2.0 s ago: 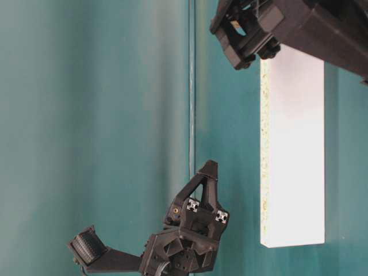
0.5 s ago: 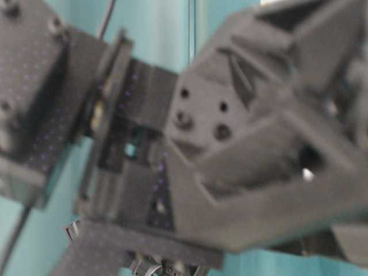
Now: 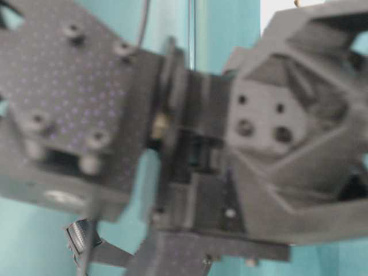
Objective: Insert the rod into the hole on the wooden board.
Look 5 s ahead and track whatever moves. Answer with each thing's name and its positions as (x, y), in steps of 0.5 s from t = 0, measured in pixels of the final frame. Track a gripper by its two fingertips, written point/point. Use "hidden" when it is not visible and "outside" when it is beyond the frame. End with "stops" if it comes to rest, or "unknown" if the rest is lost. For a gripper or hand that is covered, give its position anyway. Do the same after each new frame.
small wooden dowel rod: hidden hidden hidden hidden hidden hidden hidden hidden (254, 143) (214, 107) (198, 88)
left gripper: (217, 163)/(214, 162) (229, 169)/(225, 168) (229, 169)/(226, 168) (230, 170)/(226, 168) (231, 170)/(228, 169) (236, 174)/(233, 173) (242, 181)/(239, 179) (250, 187)/(247, 185) (243, 181)/(239, 179) (231, 182)/(227, 180) (236, 197)/(227, 195)
right gripper: outside outside outside outside outside outside outside outside (249, 170)/(253, 159) (201, 128)/(208, 119) (184, 104)/(191, 97)

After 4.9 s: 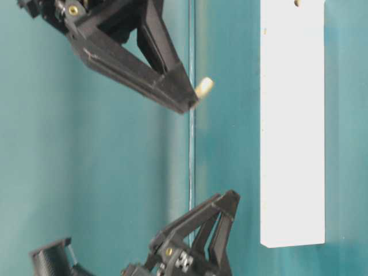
small wooden dowel rod: (201, 93) (191, 76) (161, 78) (167, 48) (169, 42) (170, 42) (171, 42) (173, 41) (176, 40) (197, 41) (222, 41)
left gripper: (236, 193)/(230, 191) (236, 206)/(218, 203) (240, 209)/(218, 205) (261, 215)/(235, 207) (292, 209)/(260, 204) (309, 206)/(274, 205) (312, 206)/(279, 208) (313, 209)/(285, 212) (314, 211)/(291, 216) stops
right gripper: (186, 110)/(194, 102) (177, 90)/(184, 83) (146, 86)/(153, 81) (151, 56)/(158, 50) (153, 49)/(160, 44) (154, 49)/(161, 44) (155, 49)/(162, 44) (158, 49)/(165, 43) (161, 48)/(167, 43) (182, 48)/(189, 43) (207, 48)/(214, 43)

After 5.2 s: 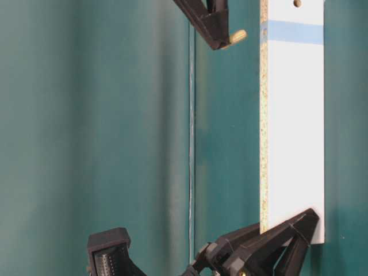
small wooden dowel rod: (234, 39) (253, 40) (256, 39) (255, 36) (254, 33) (256, 33) (263, 30) stops
right gripper: (218, 48)/(225, 43) (238, 51)/(245, 45) (242, 51)/(250, 45) (240, 44)/(248, 39) (240, 36)/(249, 31) (244, 35)/(253, 30) (253, 33)/(262, 28) (256, 33)/(264, 28) (259, 32)/(262, 30) (265, 23)/(246, 31) (226, 10)/(209, 22)

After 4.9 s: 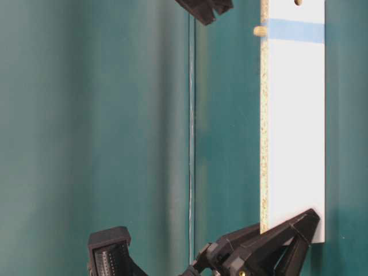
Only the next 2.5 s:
left gripper: (316, 212)/(292, 216) (326, 217)/(281, 216) (316, 219)/(267, 216) (263, 228)/(235, 220) (231, 248)/(209, 237) (216, 258)/(197, 247)
right gripper: (227, 10)/(209, 22) (222, 9)/(206, 20) (219, 7)/(204, 18) (206, 4)/(198, 9) outside outside

